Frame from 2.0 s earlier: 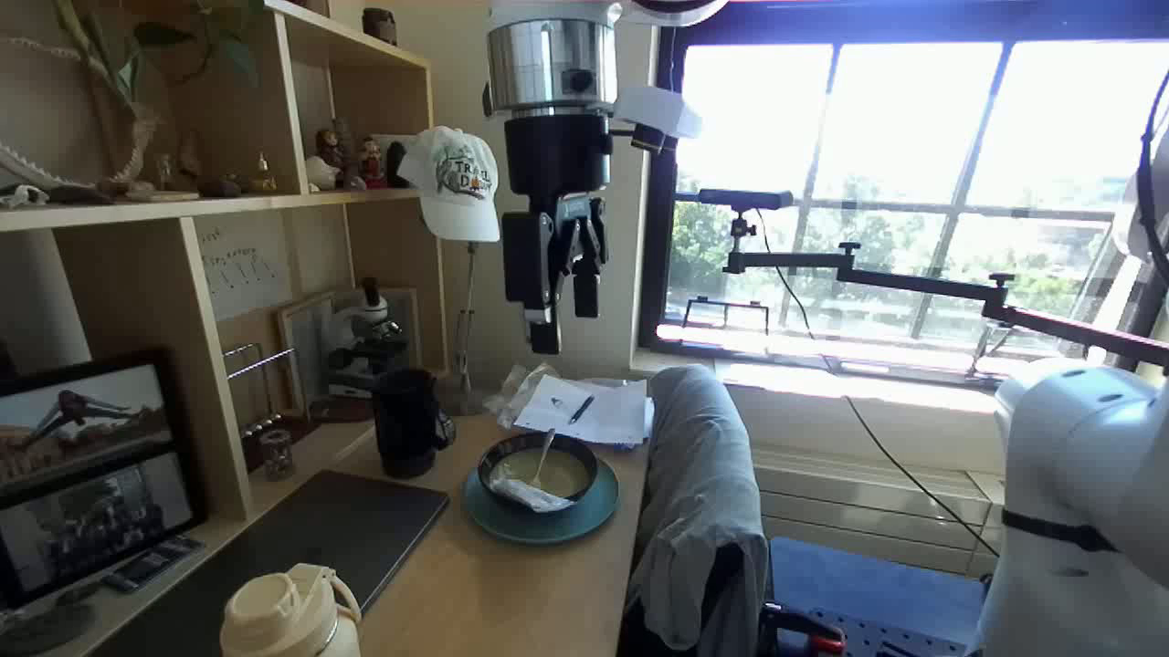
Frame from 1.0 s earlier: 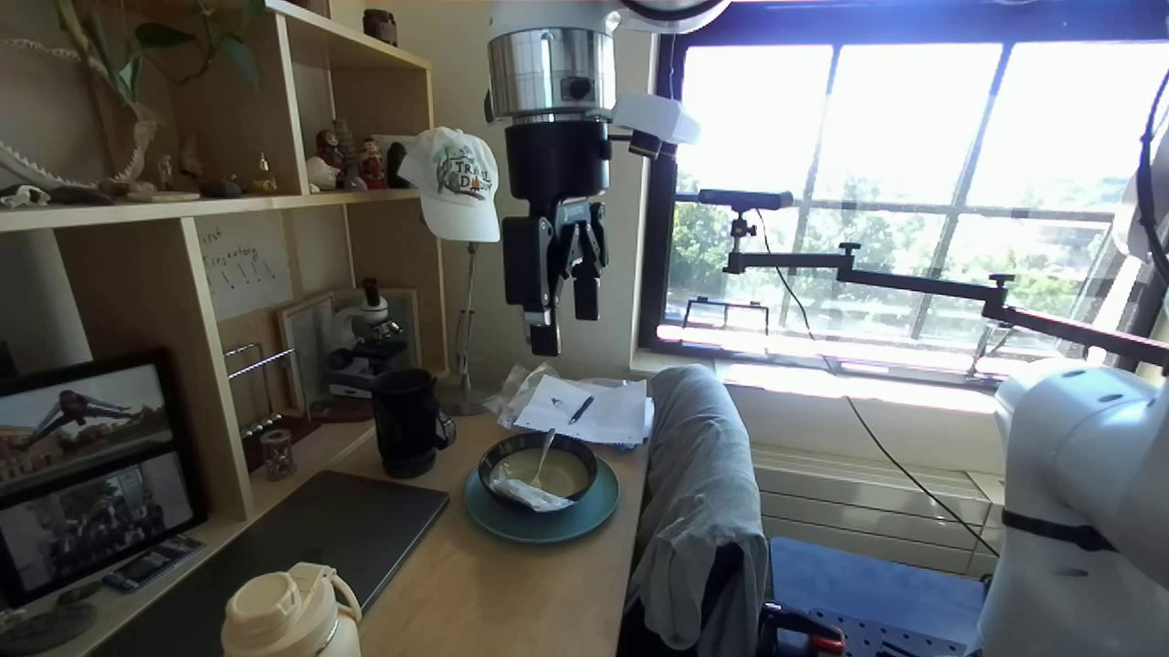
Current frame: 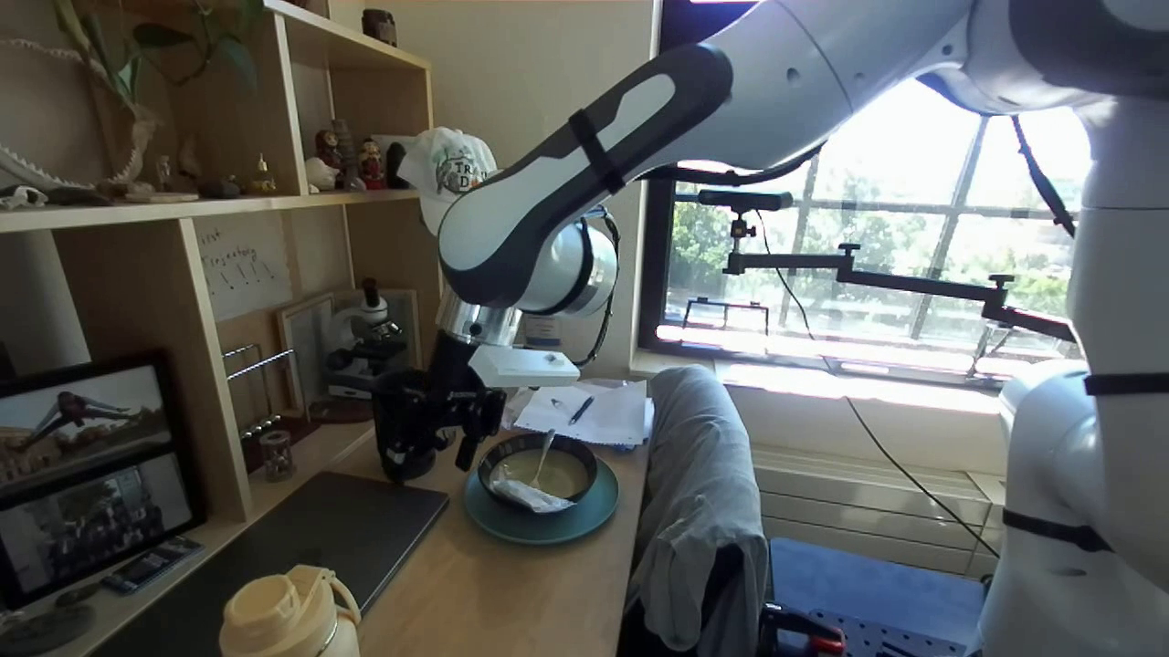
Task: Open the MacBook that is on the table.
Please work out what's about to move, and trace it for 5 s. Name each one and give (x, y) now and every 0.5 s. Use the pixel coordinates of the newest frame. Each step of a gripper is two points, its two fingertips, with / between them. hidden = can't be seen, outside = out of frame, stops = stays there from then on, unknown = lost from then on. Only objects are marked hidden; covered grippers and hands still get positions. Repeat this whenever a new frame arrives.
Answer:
gripper: (459, 467)/(399, 480) (458, 521)/(397, 532) (448, 544)/(387, 551) (425, 556)/(362, 565) (406, 571)/(344, 583) (404, 578)/(343, 589) (397, 580)/(336, 591) (388, 579)/(326, 591) (386, 570)/(325, 582) (381, 552)/(320, 563) (355, 506)/(294, 516)

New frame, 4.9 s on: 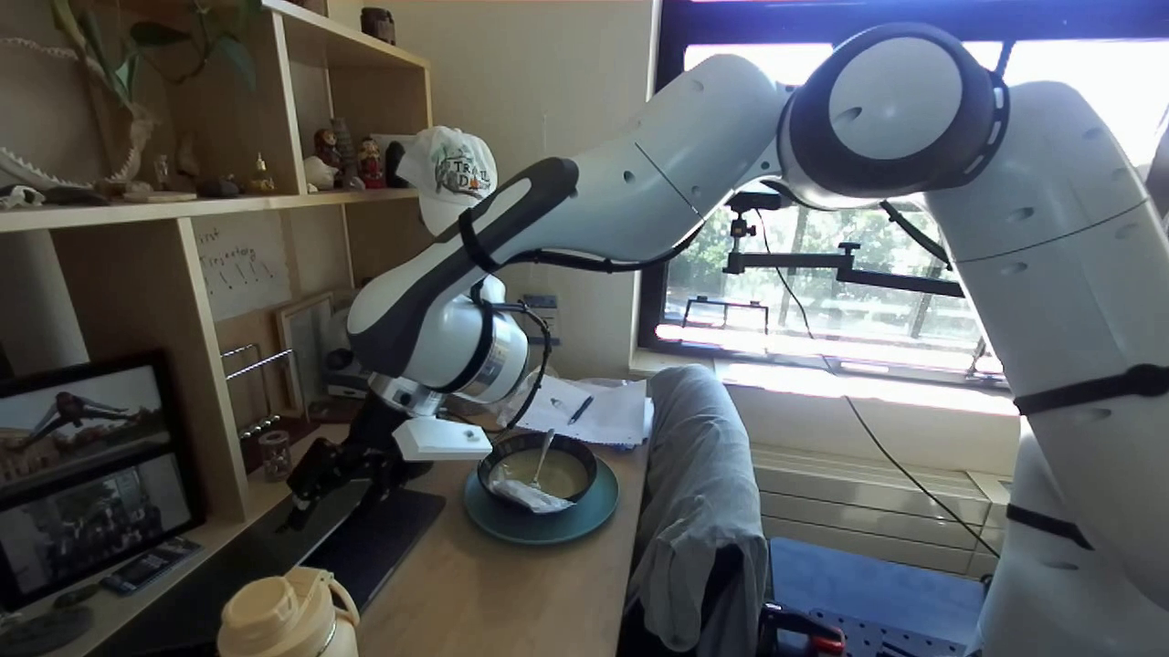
dark grey MacBook laptop: (280, 568) (278, 563) (276, 558) (274, 555) (274, 555) (274, 555) (274, 555) (274, 555) (272, 553) (269, 552) (263, 549)
gripper: (360, 513)/(299, 524) (312, 472)/(248, 485) (281, 457)/(216, 477) (235, 427)/(166, 451) (278, 415)/(204, 439) (352, 411)/(276, 437) (378, 445)/(305, 477) (371, 481)/(300, 517) (336, 491)/(264, 529) (315, 483)/(240, 520) (300, 470)/(225, 508)

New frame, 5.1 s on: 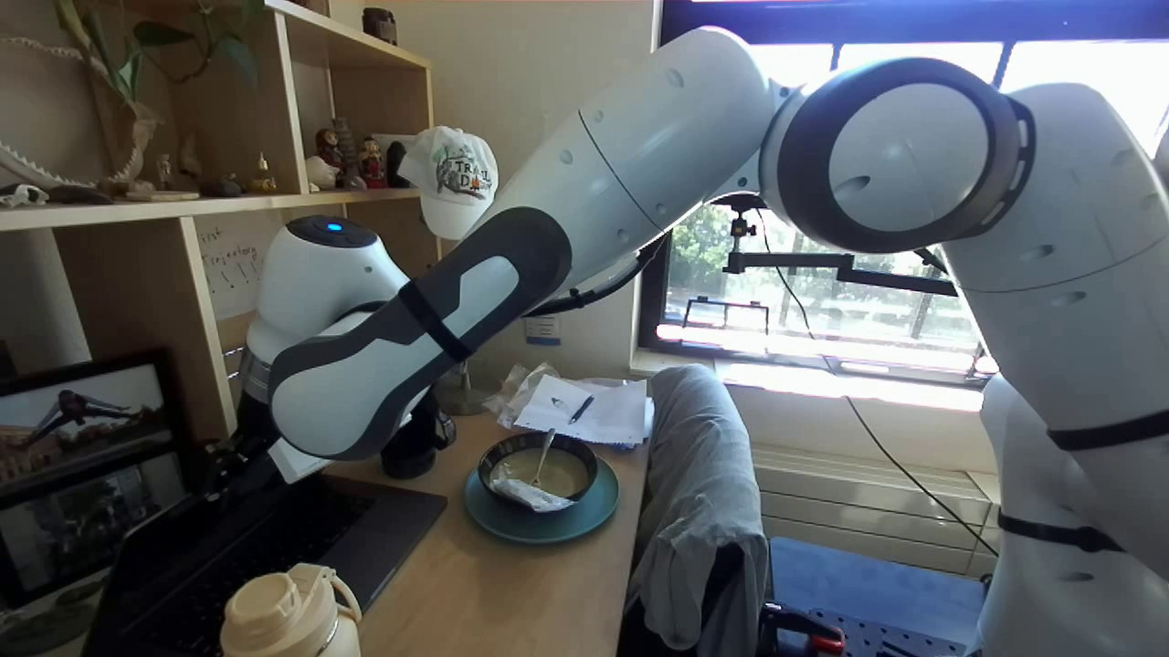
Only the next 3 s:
dark grey MacBook laptop: (261, 547) (251, 542) (243, 538) stops
gripper: (293, 465)/(218, 503) (267, 448)/(190, 484) (241, 435)/(159, 471) (222, 425)/(137, 460) (227, 391)/(138, 420) (314, 294)/(229, 313) (381, 259)/(294, 281)

